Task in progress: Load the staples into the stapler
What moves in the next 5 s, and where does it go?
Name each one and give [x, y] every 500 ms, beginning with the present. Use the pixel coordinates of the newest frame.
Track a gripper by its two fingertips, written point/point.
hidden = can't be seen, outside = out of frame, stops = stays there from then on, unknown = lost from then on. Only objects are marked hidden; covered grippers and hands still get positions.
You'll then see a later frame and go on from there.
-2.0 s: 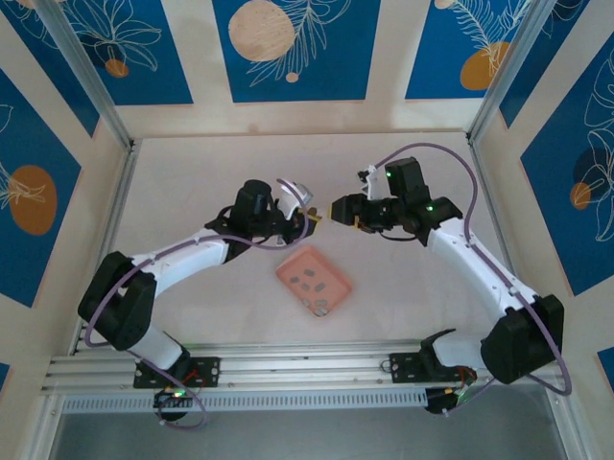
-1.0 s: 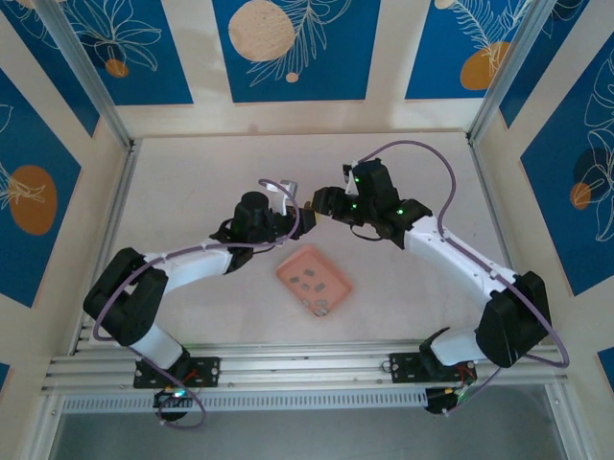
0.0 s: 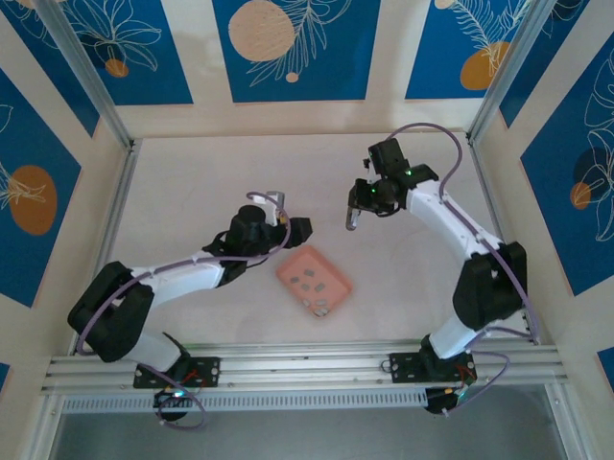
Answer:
dark metal stapler: [354, 214] [358, 223] [361, 227] [361, 224] stops
robot's left gripper: [293, 221]/[311, 222] [274, 229]/[296, 231] [271, 232]/[294, 234] [270, 231]/[293, 234] [265, 230]/[289, 232] [260, 229]/[283, 231] [283, 245]/[302, 247] [286, 252]/[304, 253] [287, 260]/[305, 261] [283, 271]/[301, 273] [283, 282]/[300, 285]
robot's right gripper: [352, 202]/[360, 204] [356, 219]/[363, 219] [359, 219]/[366, 219] [360, 215]/[367, 215] [355, 212]/[369, 213] [351, 213]/[367, 217] [328, 278]/[346, 288] [331, 294]/[348, 306] [329, 280]/[345, 294] [333, 271]/[349, 282] [337, 268]/[354, 277]

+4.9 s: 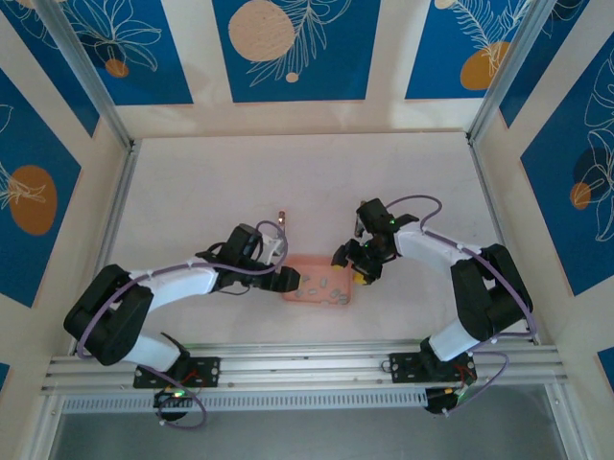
robot's left gripper: [284, 282]/[301, 284] [260, 270]/[283, 273] [238, 263]/[264, 262] [237, 261]/[264, 262] [237, 261]/[264, 263] [236, 262]/[263, 264] [236, 262]/[262, 265] [236, 260]/[262, 263] [235, 260]/[262, 264] [236, 259]/[262, 263] [237, 245]/[264, 249]
robot's right gripper: [335, 268]/[352, 278] [335, 261]/[353, 266] [324, 281]/[336, 282] [318, 280]/[328, 281] [317, 280]/[326, 281] [317, 278]/[325, 278] [316, 276]/[327, 277] [317, 275]/[327, 276] [320, 280]/[329, 281] [324, 280]/[328, 281] [334, 251]/[338, 251]

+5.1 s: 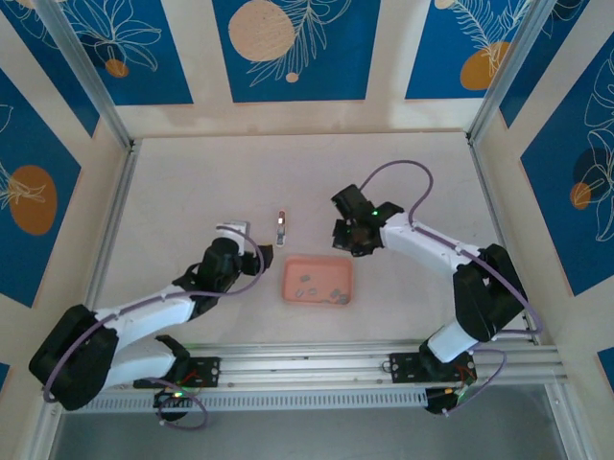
strip of staples: hidden hidden hidden hidden hidden hidden hidden hidden [361, 223] [360, 230] [362, 237]
robot's left gripper: [240, 241]/[267, 245] [247, 230]/[275, 232] [250, 223]/[278, 225] stops
robot's right gripper: [342, 243]/[346, 244] [364, 230]/[368, 231] [360, 218]/[364, 219] [360, 221]/[363, 222] [359, 222]/[363, 222] [358, 222]/[363, 223] [354, 222]/[363, 224] [359, 213]/[368, 214] [355, 223]/[366, 224] [357, 227]/[364, 228] [360, 235]/[367, 235]

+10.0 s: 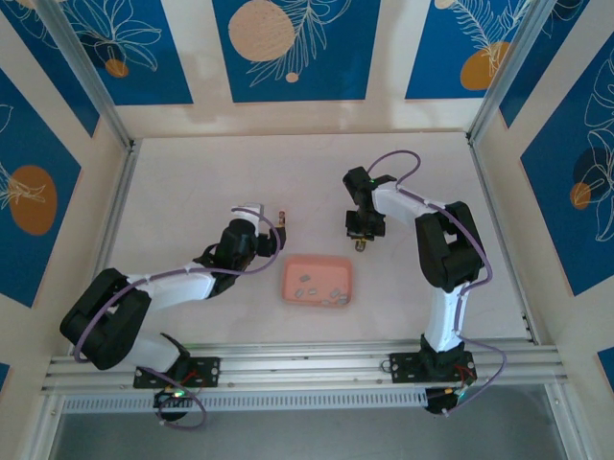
strip of staples: [361, 241] [362, 241] [361, 240] [374, 246] [386, 253] [399, 260] [390, 262] [382, 261] stops
robot's left gripper: [253, 225]/[280, 228] [253, 225]/[280, 228] [253, 226]/[280, 229] [254, 225]/[280, 228] [255, 225]/[281, 228] [255, 225]/[281, 228] [255, 225]/[281, 228] [255, 225]/[281, 228] [261, 224]/[287, 229] [312, 220]/[336, 229] [342, 236]/[362, 244]
robot's right gripper: [359, 238]/[363, 238] [361, 238]/[363, 238] [360, 236]/[362, 236] [357, 238]/[359, 238] [369, 241]/[371, 240] [399, 255]/[401, 255] [387, 258]/[392, 256] [376, 258]/[383, 257] [376, 239]/[389, 241] [391, 233]/[403, 241] [390, 230]/[401, 241]

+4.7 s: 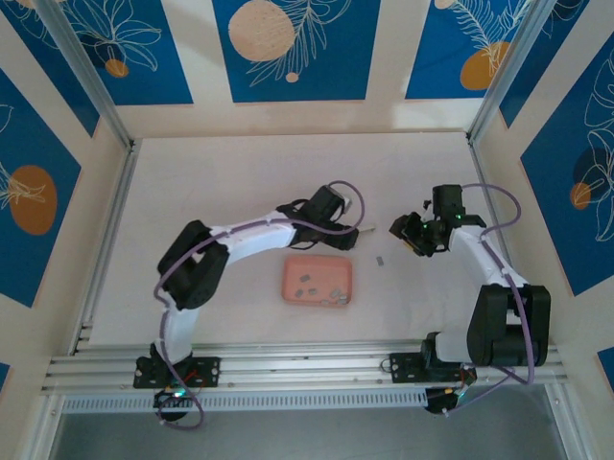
dark metal stapler: [356, 237] [357, 237] [357, 237] [353, 234] [353, 217] [355, 216] [355, 221] [352, 224] [348, 223] stops
robot's left gripper: [329, 229]/[351, 238] [343, 239]/[361, 245] [346, 243]/[355, 246] [344, 247]/[348, 247] [350, 231]/[353, 231] [353, 228]/[355, 227] [325, 217]/[342, 217] [284, 214]/[308, 217] [261, 219]/[288, 221] [260, 217]/[288, 220] [269, 216]/[295, 219]
robot's right gripper: [393, 232]/[405, 242] [390, 230]/[400, 241] [392, 228]/[403, 238] [388, 222]/[400, 233] [359, 208]/[374, 216] [357, 201]/[365, 205] [362, 200]/[369, 202] [350, 209]/[357, 209] [343, 210]/[350, 210] [342, 206]/[358, 206] [370, 251]/[383, 252]

